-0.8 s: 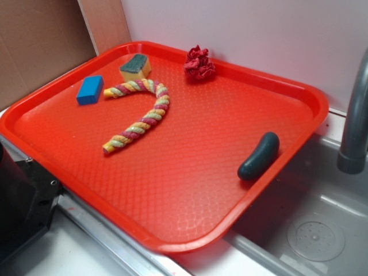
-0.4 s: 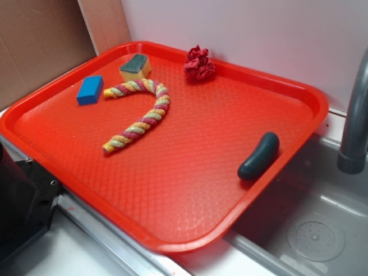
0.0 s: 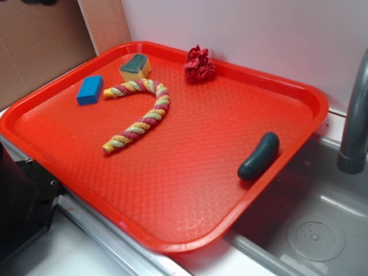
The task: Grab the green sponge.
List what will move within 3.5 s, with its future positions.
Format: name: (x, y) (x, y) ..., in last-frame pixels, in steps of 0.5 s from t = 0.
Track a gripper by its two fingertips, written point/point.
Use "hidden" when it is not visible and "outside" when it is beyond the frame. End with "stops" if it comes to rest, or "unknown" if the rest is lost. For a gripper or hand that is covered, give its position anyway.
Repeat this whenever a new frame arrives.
green and yellow sponge: (135, 68) (135, 68) (135, 68) (135, 68) (134, 67) (126, 53) (113, 30) (102, 12)
robot's right gripper: outside/(46, 4) (53, 20)/(98, 22) (89, 42)/(128, 44) (115, 58)/(150, 60) (130, 71)/(153, 74) (130, 72)/(151, 75) (116, 37)/(140, 41) (101, 19)/(126, 21)

